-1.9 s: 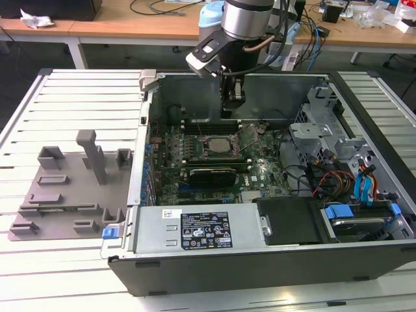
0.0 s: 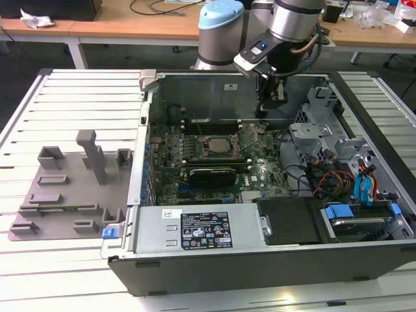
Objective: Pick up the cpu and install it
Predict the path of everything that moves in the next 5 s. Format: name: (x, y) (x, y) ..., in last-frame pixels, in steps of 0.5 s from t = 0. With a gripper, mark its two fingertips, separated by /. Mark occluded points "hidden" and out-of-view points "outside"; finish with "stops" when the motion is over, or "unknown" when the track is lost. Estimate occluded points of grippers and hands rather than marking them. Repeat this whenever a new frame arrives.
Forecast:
metal CPU socket retention frame: (246, 138) (246, 138) (246, 138) (246, 138) (241, 138) (235, 139) (229, 139) (220, 146) stops
gripper: (260, 121)/(260, 121) (262, 126)/(262, 125) (266, 129)/(266, 128) (265, 132)/(265, 132) (259, 134)/(259, 133) (247, 134)/(246, 134) (240, 135)/(240, 135) (238, 135)/(238, 135) (234, 136)/(234, 136) (230, 136)/(230, 136) (227, 137)/(227, 137)

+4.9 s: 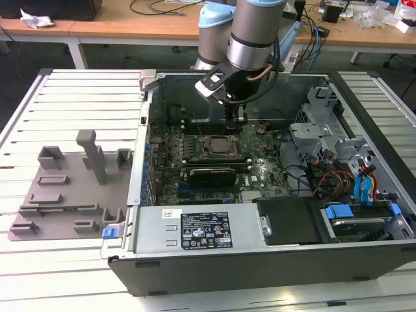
gripper: (228, 137)/(228, 137) (224, 139)/(224, 139) (219, 141)/(219, 141) (213, 147)/(213, 146) (212, 148)/(212, 147) (212, 148)/(212, 148) (214, 148)/(214, 147) (217, 144)/(217, 144) (217, 140)/(217, 140) (218, 138)/(218, 138) (218, 135)/(218, 134)

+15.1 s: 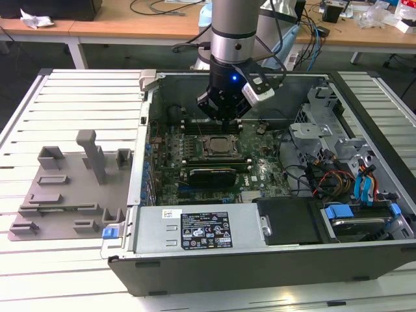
gripper: (224, 135)/(224, 135) (222, 135)/(222, 135) (219, 135)/(218, 135) (217, 135)/(217, 135) (216, 135)/(216, 135) (211, 135)/(211, 135) (208, 135)/(208, 135) (202, 135)/(202, 135) (196, 134)/(196, 134) (191, 131)/(191, 131) (191, 124)/(191, 124)

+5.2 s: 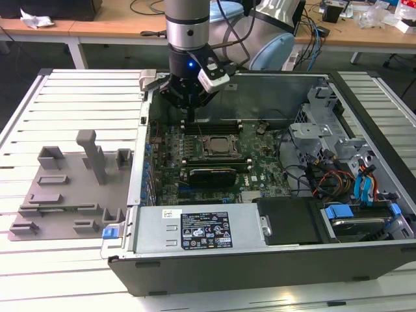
thin metal socket lever: (198, 127) (203, 128) (208, 129) (213, 130) (216, 130) (216, 130) (216, 130) (217, 131) (217, 133) stops
gripper: (191, 124)/(191, 124) (191, 124)/(191, 124) (194, 124)/(194, 124) (202, 124)/(202, 124) (211, 124)/(211, 124) (213, 130)/(213, 130) (213, 132)/(213, 133) (213, 136)/(213, 136) (213, 138)/(213, 138) (213, 139)/(213, 139) (219, 138)/(218, 138)

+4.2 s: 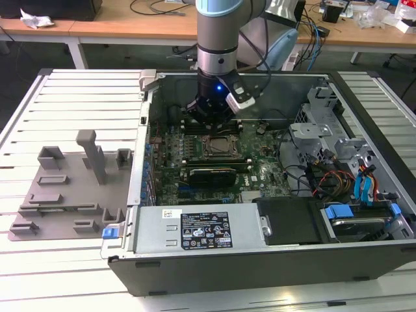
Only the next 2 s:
gripper: (213, 138)/(213, 138) (215, 139)/(215, 139) (220, 138)/(220, 138) (224, 138)/(224, 138) (225, 139)/(225, 139)

